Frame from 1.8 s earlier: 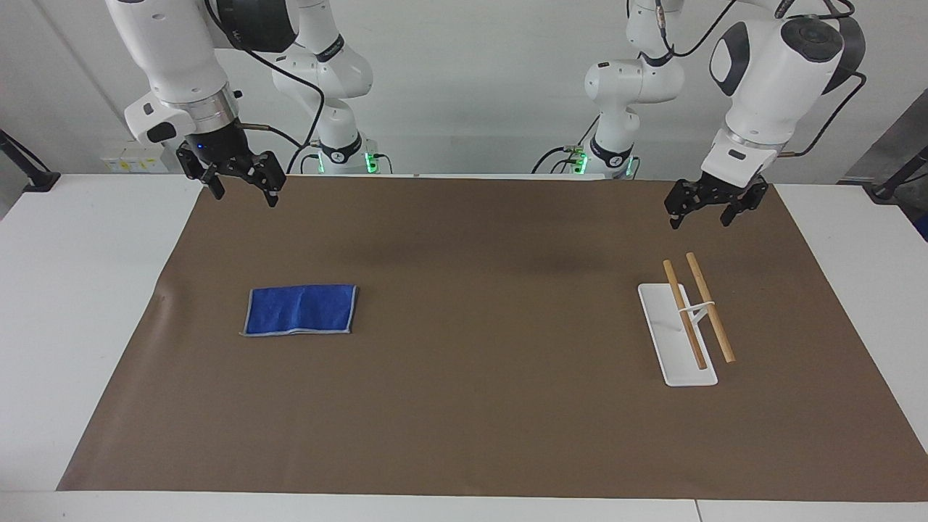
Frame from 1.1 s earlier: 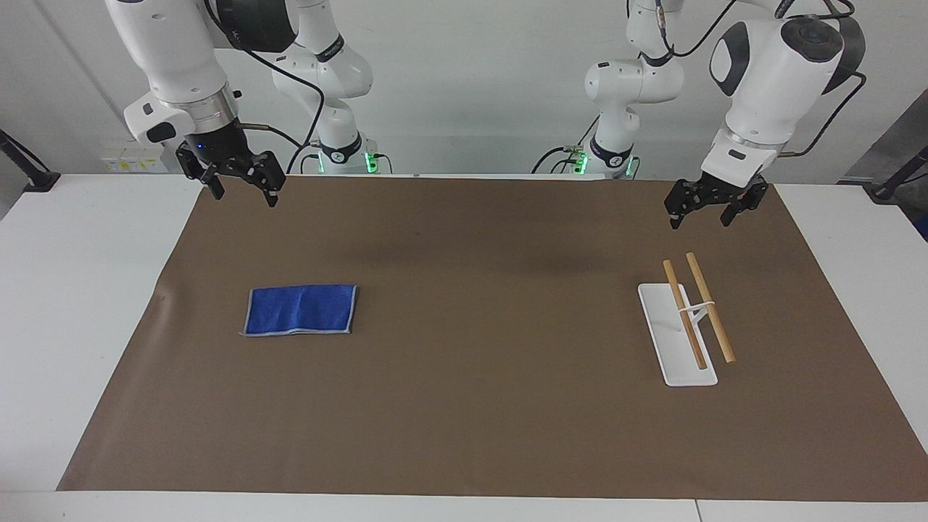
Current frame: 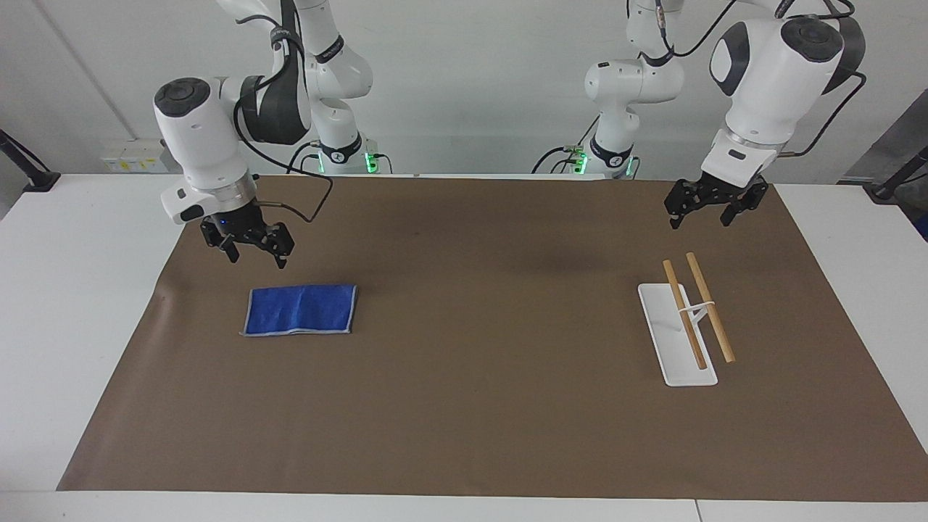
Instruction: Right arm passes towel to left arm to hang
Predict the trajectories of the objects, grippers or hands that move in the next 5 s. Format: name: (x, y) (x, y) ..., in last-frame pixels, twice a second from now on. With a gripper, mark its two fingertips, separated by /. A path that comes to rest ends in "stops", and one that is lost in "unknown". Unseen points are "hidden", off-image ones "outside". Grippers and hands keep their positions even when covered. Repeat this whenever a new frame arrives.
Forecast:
blue towel: (300, 310) (300, 310) (300, 310) (300, 311) (304, 314) (349, 317) (417, 307) (481, 296) (524, 281) (547, 276) (555, 273)
robot's left gripper: (676, 226)/(722, 223) (676, 226)/(722, 223) (676, 226)/(722, 223) (676, 226)/(722, 223) (676, 226)/(722, 223) (676, 226)/(722, 223) (676, 226)/(722, 223) (675, 226)/(722, 223) (659, 224)/(702, 222) (633, 229)/(660, 222) (600, 249)/(606, 234)
robot's right gripper: (237, 259)/(281, 265) (249, 299)/(291, 303) (275, 322)/(315, 323) (283, 325)/(318, 325) (305, 327)/(308, 327) (343, 324)/(344, 324) (398, 317)/(399, 318) (467, 301)/(469, 301) (508, 285)/(509, 285) (528, 284)/(529, 284) (536, 281)/(537, 281)

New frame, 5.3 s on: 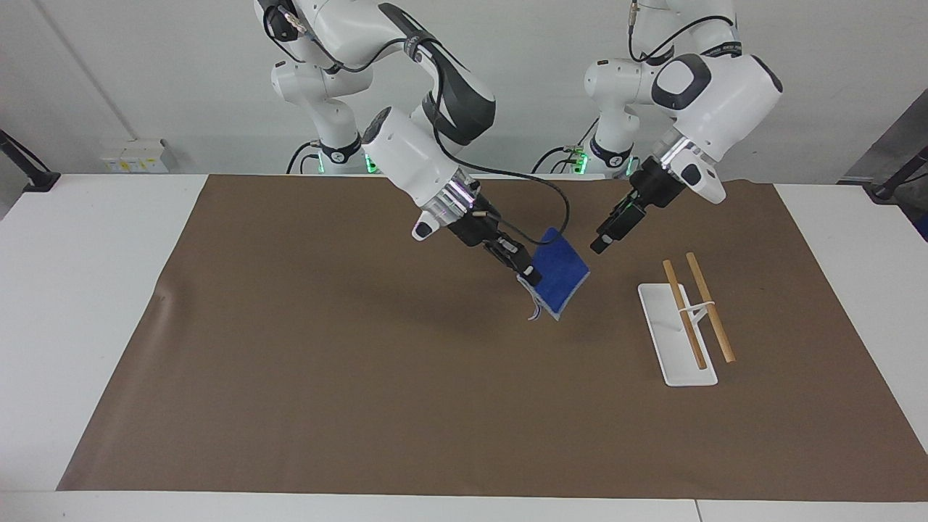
blue towel: (555, 273) (551, 274) (548, 275) (549, 276) (549, 276) (548, 276) (557, 284) (591, 300) (634, 307) (703, 314) (710, 315)
robot's left gripper: (576, 256)/(580, 240) (563, 266)/(562, 249) (570, 271)/(561, 255) (566, 274)/(560, 264) (561, 271)/(561, 271) (562, 271)/(562, 271) (567, 274)/(567, 274) (608, 288)/(608, 288) (688, 304)/(688, 303) (737, 305)/(736, 304) (745, 307)/(745, 306)
robot's right gripper: (536, 281)/(537, 281) (536, 281)/(537, 281) (534, 283)/(535, 283) (534, 283)/(535, 283) (534, 283)/(535, 283) (530, 281)/(537, 285) (487, 275)/(505, 286) (428, 267)/(453, 279) (348, 261)/(383, 274) (292, 261)/(335, 271) (267, 255)/(313, 264)

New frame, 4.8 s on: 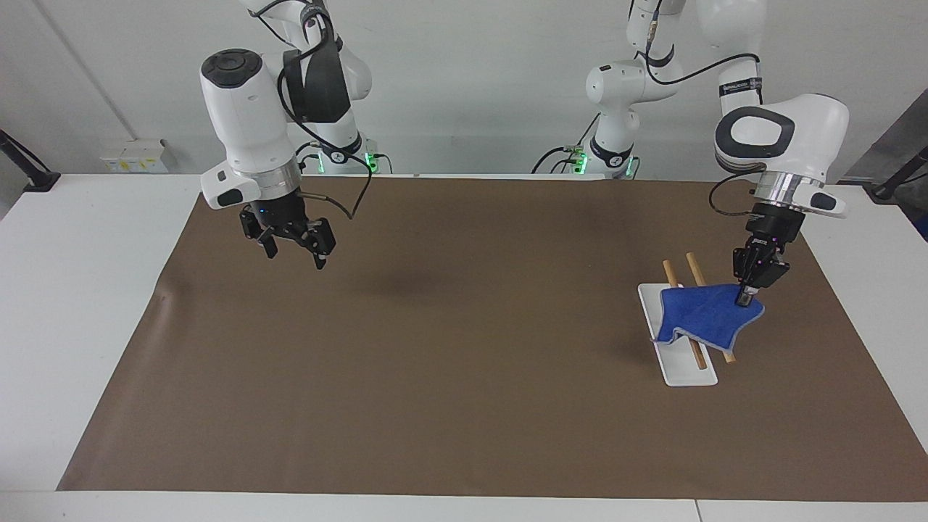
robot's left gripper: (743, 305)/(742, 305) (765, 306)/(764, 306) (753, 305)/(752, 305) (738, 304)/(738, 304) (723, 304)/(723, 304) (728, 306)/(722, 300) (729, 305)/(726, 298) (734, 300)/(736, 294) (732, 298)/(740, 294) (736, 288)/(749, 287) (755, 270)/(773, 269)
robot's right gripper: (274, 255)/(319, 265) (255, 253)/(302, 263) (228, 240)/(277, 252) (217, 224)/(268, 237) (220, 202)/(269, 212) (221, 198)/(269, 209) stops

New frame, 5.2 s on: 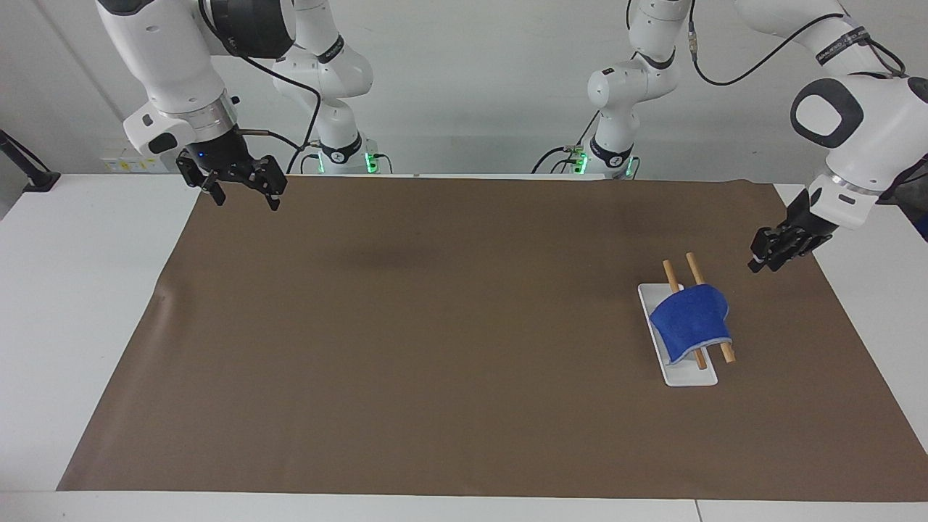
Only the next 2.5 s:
robot's left gripper: (750, 258)/(769, 257) (713, 248)/(735, 247) (706, 247)/(727, 246) (694, 244)/(737, 244) (698, 239)/(745, 238) (719, 222)/(770, 220)

